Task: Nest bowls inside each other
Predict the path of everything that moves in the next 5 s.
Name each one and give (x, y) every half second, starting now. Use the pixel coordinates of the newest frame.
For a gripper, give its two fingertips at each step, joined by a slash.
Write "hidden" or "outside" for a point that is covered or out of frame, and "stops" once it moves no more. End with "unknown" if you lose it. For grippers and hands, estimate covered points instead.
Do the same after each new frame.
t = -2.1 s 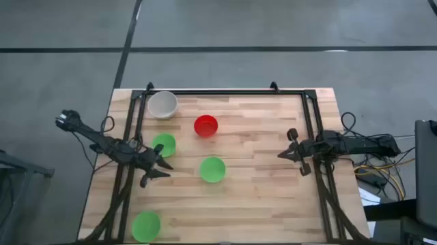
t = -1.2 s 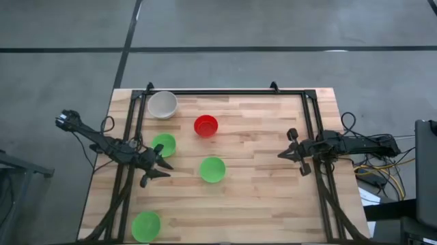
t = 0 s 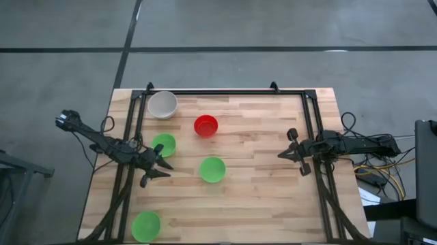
left gripper: (173, 169)/(171, 176) (173, 169)/(171, 176) (173, 169)/(171, 176) (173, 169)/(171, 176) (173, 169)/(171, 176) (173, 169)/(171, 176) (173, 169)/(170, 176) (172, 169)/(169, 176) (169, 159)/(167, 166) (165, 148)/(165, 155) (163, 145)/(165, 152)

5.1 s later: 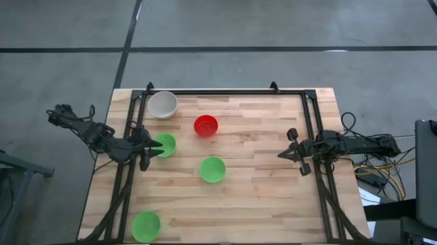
left gripper: (163, 145)/(165, 151) (165, 146)/(168, 152) (165, 145)/(168, 151) (164, 143)/(168, 149) (164, 142)/(167, 147) (165, 143)/(167, 149) (166, 145)/(165, 151) (169, 147)/(165, 153) (170, 149)/(165, 155) (170, 151)/(166, 156) (168, 153)/(167, 155)

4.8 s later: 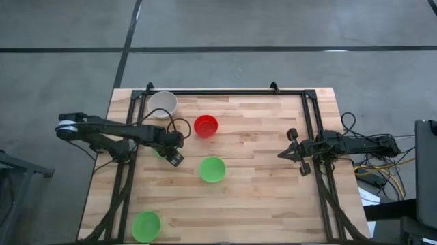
small green bowl: (163, 146) (164, 145) (165, 143) (167, 140) (167, 135) (167, 131) (166, 125) (165, 118) (163, 109) (161, 102) (159, 98)
left gripper: (169, 152)/(167, 155) (168, 153)/(167, 155) (169, 152)/(167, 154) (169, 149)/(168, 151) (171, 144)/(169, 146) (172, 140)/(171, 141) (171, 135)/(171, 136) (170, 128)/(170, 130) (168, 120)/(168, 121) (166, 113)/(166, 114) (165, 108)/(165, 109)

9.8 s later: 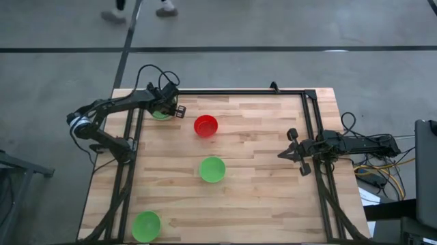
left gripper: (170, 109)/(170, 116) (170, 107)/(170, 114) (169, 105)/(169, 112) (170, 105)/(170, 111) (171, 105)/(171, 112) (174, 108)/(174, 114) (177, 110)/(178, 117) (182, 120)/(183, 127) (187, 134)/(189, 140) (190, 146)/(191, 151) (195, 149)/(193, 155)

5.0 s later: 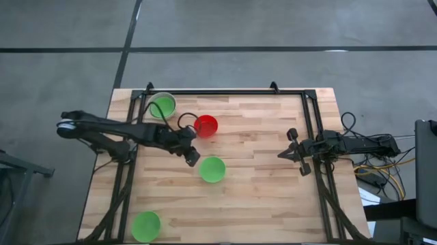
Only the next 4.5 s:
left gripper: (195, 149)/(193, 155) (196, 153)/(193, 159) (198, 157)/(194, 163) (199, 160)/(195, 166) (200, 161)/(196, 167) (201, 162)/(196, 168) (201, 164)/(197, 170) (201, 167)/(198, 170) stops

